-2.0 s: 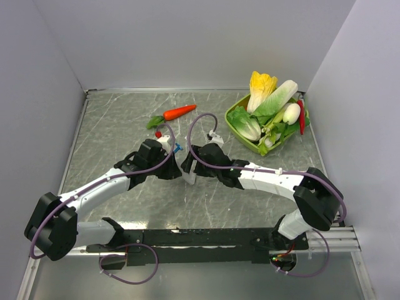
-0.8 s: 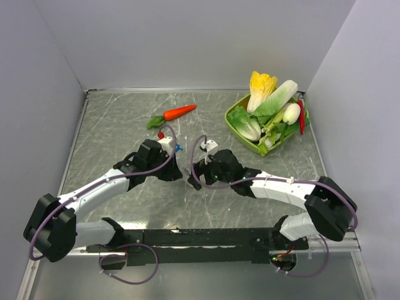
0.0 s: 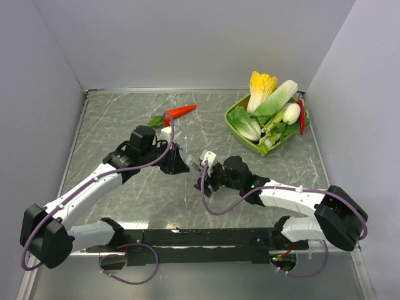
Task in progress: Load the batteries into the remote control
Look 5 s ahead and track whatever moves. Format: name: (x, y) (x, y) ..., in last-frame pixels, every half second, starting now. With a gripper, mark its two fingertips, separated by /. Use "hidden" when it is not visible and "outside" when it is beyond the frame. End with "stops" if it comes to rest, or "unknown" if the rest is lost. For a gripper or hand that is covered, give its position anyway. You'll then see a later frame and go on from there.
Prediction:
white remote control: (197, 168) (194, 163) (188, 153) (184, 152) (186, 154) (187, 163) (186, 177) (188, 196) (190, 214) stops
robot's left gripper: (186, 168)/(188, 169) (183, 162)/(191, 167) (186, 160)/(195, 162) (189, 158)/(191, 159) (191, 162)/(193, 164) (194, 166)/(195, 168) (188, 160)/(194, 170) (164, 152)/(181, 152) (151, 166)/(170, 162) (131, 163)/(150, 155) (127, 163)/(147, 155)
robot's right gripper: (194, 185)/(201, 171) (195, 181)/(201, 171) (184, 171)/(192, 162) (181, 171)/(188, 163) (188, 173)/(191, 162) (186, 175)/(185, 167) (187, 177)/(187, 167) (200, 171)/(201, 170) (202, 206)/(207, 191) (200, 213)/(194, 193) (194, 220)/(184, 203)

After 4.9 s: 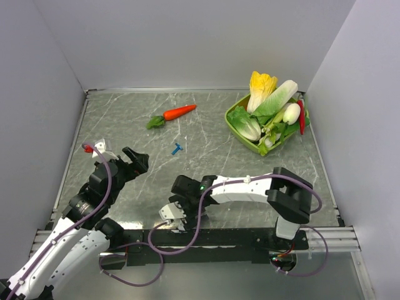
white remote control: (189, 214) hidden (193, 176) (191, 162) (188, 160) (188, 160) (188, 160) (192, 162) (198, 162) (202, 160) (202, 160)
robot's left gripper: (127, 163)/(146, 155) (129, 163)/(148, 156) (151, 163)/(168, 159) (175, 163)/(188, 160) (180, 156)/(190, 153) (181, 154)/(189, 152) (180, 153)/(189, 151) (180, 155)/(189, 153) (155, 147)/(172, 146) (170, 153)/(184, 167) (182, 157)/(188, 182)
robot's right gripper: (196, 221)/(186, 203) (184, 209)/(183, 205) (195, 186)/(196, 182) (188, 169)/(191, 166) (184, 169)/(187, 166) (183, 172)/(189, 166) (185, 174)/(190, 169) (185, 175)/(188, 171) (197, 173)/(200, 171) (197, 173)/(200, 170) (195, 177)/(197, 173)

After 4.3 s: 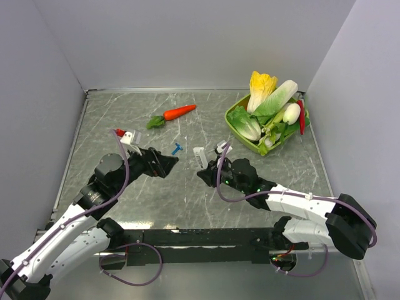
robot's left gripper: (160, 152)/(177, 158) (178, 157)/(187, 179) (186, 158)/(192, 184) (190, 156)/(196, 181) (191, 157)/(197, 181) (189, 158)/(196, 181) (189, 158)/(196, 181) (189, 158)/(195, 181) (189, 159)/(196, 182) (187, 161)/(194, 182) (169, 151)/(189, 160)

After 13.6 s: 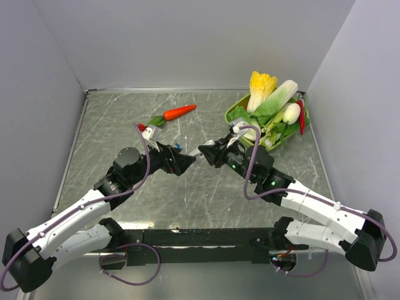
white remote control: (200, 151) (199, 154) (199, 157) (199, 165) (199, 171) (198, 169) (201, 166) (202, 167) (202, 167) (202, 167) (200, 165)
robot's left gripper: (180, 150)/(195, 157) (186, 152)/(199, 166) (192, 157)/(201, 171) (198, 171)/(198, 174) (197, 170)/(198, 174) (197, 168)/(198, 172) (201, 165)/(202, 169) (201, 165)/(203, 171) (197, 163)/(203, 175) (193, 164)/(201, 178) (202, 168)/(206, 175)
robot's right gripper: (200, 145)/(204, 143) (197, 150)/(201, 147) (197, 154)/(199, 151) (193, 167)/(194, 163) (191, 166)/(192, 162) (190, 163)/(190, 159) (188, 158)/(189, 155) (188, 159)/(189, 156) (189, 161)/(189, 158) (189, 161)/(190, 158) (186, 162)/(187, 158)

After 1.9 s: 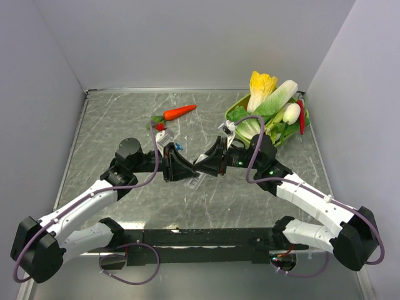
white remote control: (199, 171) (198, 170) (201, 166) (202, 167) (202, 167) (202, 167) (201, 166) (191, 158) (181, 149) stops
robot's left gripper: (197, 171)/(198, 174) (198, 168)/(198, 172) (200, 166)/(201, 169) (201, 166)/(202, 169) (197, 162)/(203, 174) (194, 164)/(202, 178) (201, 165)/(206, 176) (199, 165)/(201, 167) (185, 151)/(187, 152) stops
robot's right gripper: (192, 166)/(193, 162) (190, 163)/(191, 159) (188, 159)/(189, 155) (189, 159)/(189, 156) (189, 161)/(189, 157) (189, 161)/(190, 158) (186, 161)/(187, 158) (187, 160)/(192, 148) (191, 166)/(202, 148) (189, 172)/(200, 153) (184, 174)/(195, 155)

